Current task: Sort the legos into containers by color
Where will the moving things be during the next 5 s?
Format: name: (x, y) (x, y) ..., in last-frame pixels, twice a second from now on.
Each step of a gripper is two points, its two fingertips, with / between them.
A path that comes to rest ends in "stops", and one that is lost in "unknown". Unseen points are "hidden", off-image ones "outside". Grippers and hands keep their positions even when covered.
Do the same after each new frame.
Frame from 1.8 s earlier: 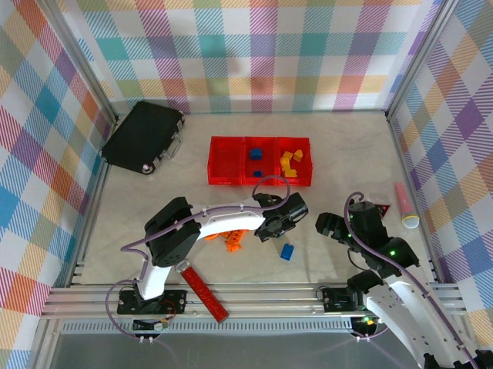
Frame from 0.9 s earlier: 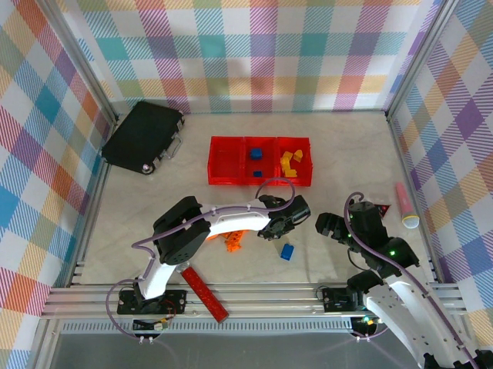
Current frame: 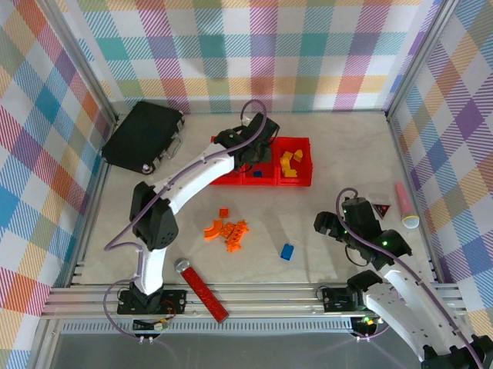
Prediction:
robot's left gripper: (254, 152)/(261, 152) (259, 160)/(265, 160) (254, 160)/(266, 160) (254, 152)/(275, 154) (250, 201)/(272, 210) (269, 236)/(291, 247) (274, 248)/(294, 258) (282, 250)/(300, 259) (281, 252)/(289, 255) (272, 223)/(281, 225) (258, 153)/(266, 153)
robot's right gripper: (320, 221)/(344, 229) (320, 221)/(345, 229) (320, 221)/(345, 228) (322, 220)/(346, 228) (324, 218)/(347, 228) (329, 219)/(353, 230) (331, 220)/(355, 231) (333, 219)/(356, 231) (333, 219)/(357, 231) (334, 218)/(357, 231) (329, 217)/(353, 229)

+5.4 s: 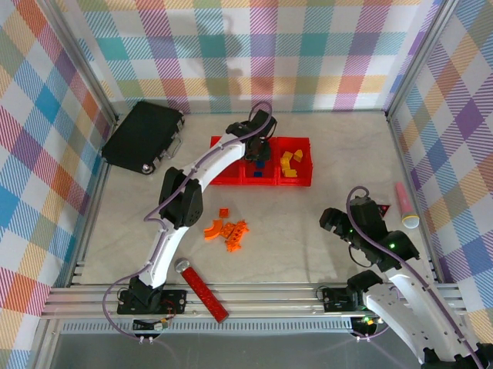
small square orange lego: (223, 213) (223, 213) (223, 213) (223, 213) (223, 213) (223, 213) (223, 213) (223, 213) (223, 213) (222, 212) (221, 189)
robot's left gripper: (255, 155)/(262, 155) (253, 153)/(270, 154) (226, 117)/(252, 121) (189, 195)/(216, 199) (200, 203)/(227, 208) (216, 202)/(237, 204) (218, 204)/(234, 206) (216, 207)/(231, 208) (217, 209)/(228, 210) (218, 211)/(226, 212) (222, 186)/(230, 186)
robot's right gripper: (327, 217)/(351, 229) (326, 219)/(350, 230) (325, 219)/(348, 230) (313, 220)/(336, 231) (311, 226)/(331, 241) (303, 219)/(325, 231) (302, 219)/(325, 230) stops

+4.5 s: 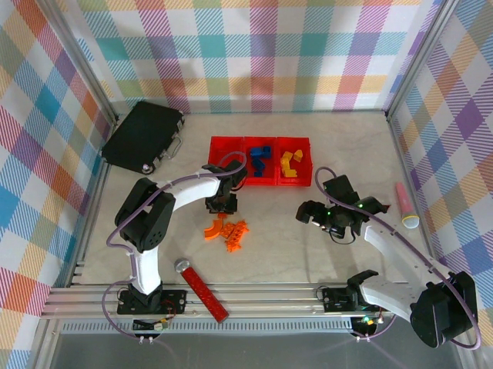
small square orange lego: (222, 214) (221, 191) (221, 168) (222, 163) stops
robot's left gripper: (218, 211)/(226, 211) (221, 190)/(229, 190) (217, 154)/(226, 154) (217, 155)/(236, 156) (195, 160)/(219, 165) (187, 203)/(208, 210) (202, 215)/(215, 221) (211, 221)/(222, 226) (209, 215)/(220, 219) stops

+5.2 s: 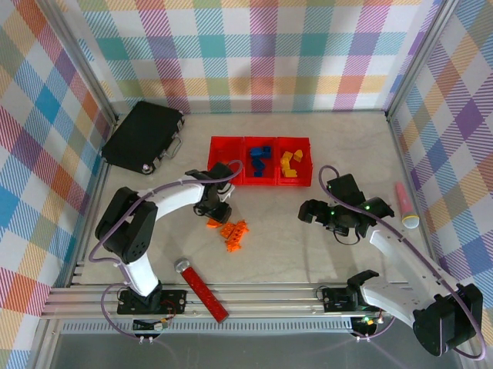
curved orange lego: (216, 221) (217, 221) (220, 218) (216, 202) (216, 157) (221, 157) (226, 157) (231, 157) stops
robot's left gripper: (212, 213)/(223, 218) (216, 214)/(222, 217) (220, 214)/(220, 214) (215, 196)/(215, 196) (215, 148)/(215, 148) (225, 150)/(225, 150) (223, 149)/(229, 145) (225, 139)/(234, 134) (182, 150)/(210, 146) (187, 211)/(217, 214) (222, 228)/(247, 239)

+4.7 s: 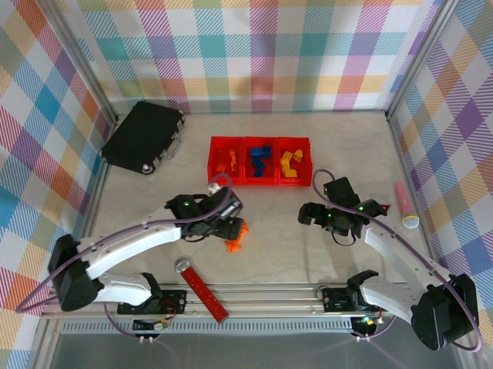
large irregular orange lego: (236, 236) (236, 236) (236, 236) (236, 236) (236, 236) (238, 235) (242, 231) (243, 229) (246, 230) (247, 228) (241, 207)
robot's left gripper: (205, 217)/(233, 226) (227, 233)/(252, 243) (230, 237)/(253, 243) (223, 241)/(244, 246) (227, 241)/(247, 245) (231, 240)/(249, 244) (235, 234)/(253, 238) (235, 229)/(253, 235) (241, 228)/(252, 231) (244, 228)/(251, 230) (235, 190)/(243, 191)

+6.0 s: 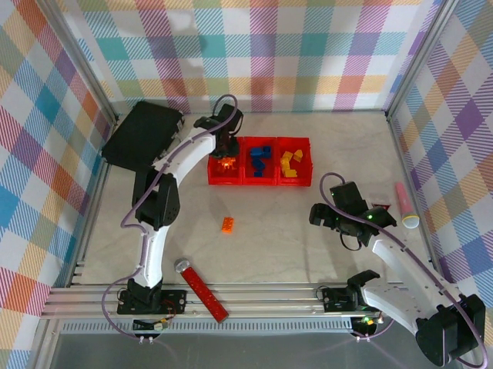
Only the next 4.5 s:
rectangular orange lego brick: (227, 225) (227, 225) (227, 225) (227, 225) (227, 225) (227, 225) (227, 225) (229, 204) (223, 150) (228, 159)
robot's left gripper: (221, 153)/(228, 152) (220, 158)/(231, 158) (212, 140)/(236, 140) (192, 177)/(221, 180) (207, 207)/(233, 211) (216, 218)/(237, 221) (222, 221)/(233, 223) (226, 200)/(231, 201) (219, 146)/(226, 145) (221, 154)/(231, 154)

